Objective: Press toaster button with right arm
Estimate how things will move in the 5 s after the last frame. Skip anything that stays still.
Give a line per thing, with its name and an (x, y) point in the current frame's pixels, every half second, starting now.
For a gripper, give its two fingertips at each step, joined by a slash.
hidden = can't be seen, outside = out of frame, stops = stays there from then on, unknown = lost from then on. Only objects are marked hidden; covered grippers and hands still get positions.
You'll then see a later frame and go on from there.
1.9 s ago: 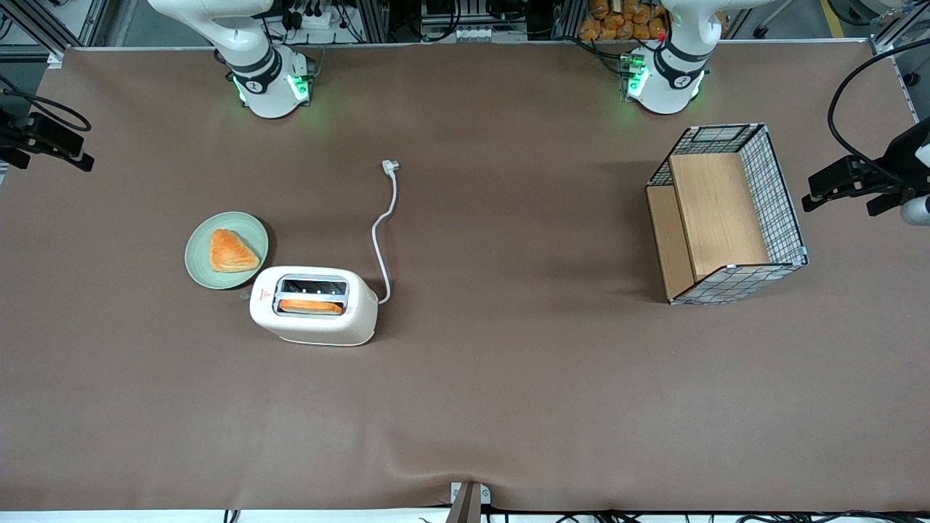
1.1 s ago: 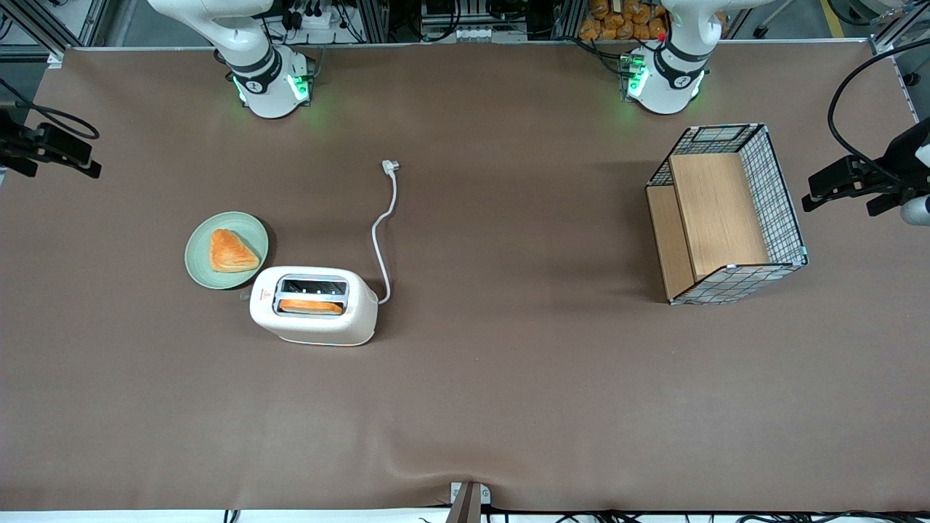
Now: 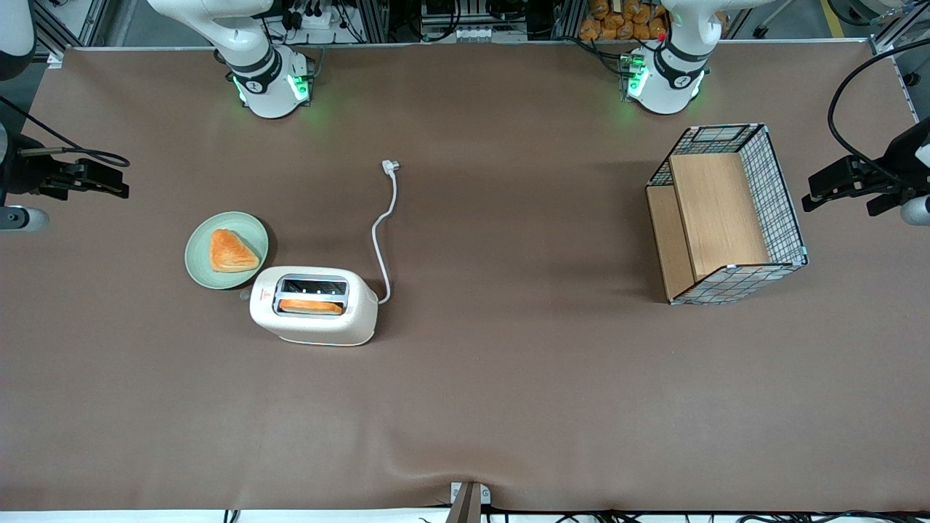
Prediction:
gripper: (70, 194)/(126, 192) (76, 196)/(131, 193) (113, 209)/(160, 205) (153, 220)/(182, 218) (197, 246)/(197, 246) (221, 272)/(221, 272) (232, 282)/(232, 282) (236, 287)/(236, 287) (247, 291)/(247, 291) (253, 293)/(253, 293) (260, 298)/(260, 298)

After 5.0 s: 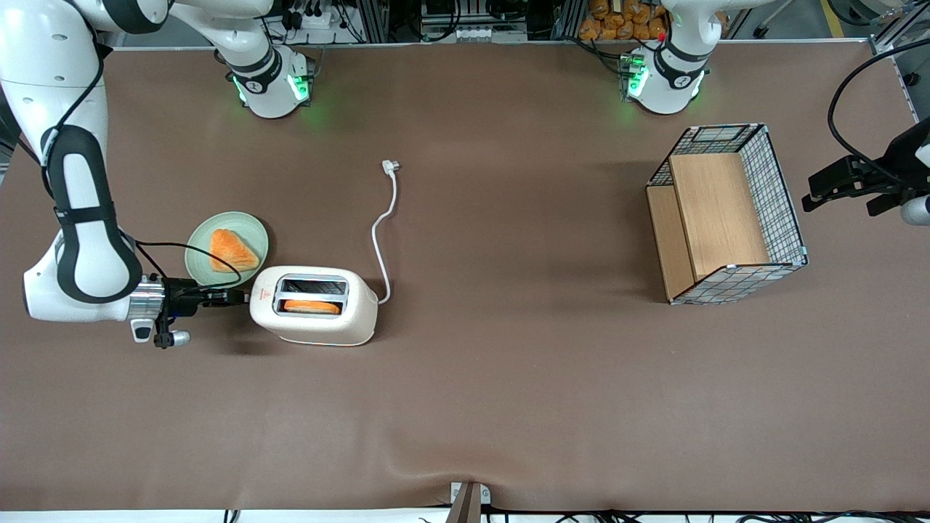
gripper: (260, 298)/(260, 298) (260, 298)/(260, 298) (252, 302)/(252, 302) (206, 304)/(218, 299) (168, 300)/(193, 289) (123, 283)/(158, 269) (93, 250)/(140, 238) (57, 207)/(110, 205) (65, 195)/(115, 199) (56, 185)/(108, 189) (56, 185)/(108, 189)

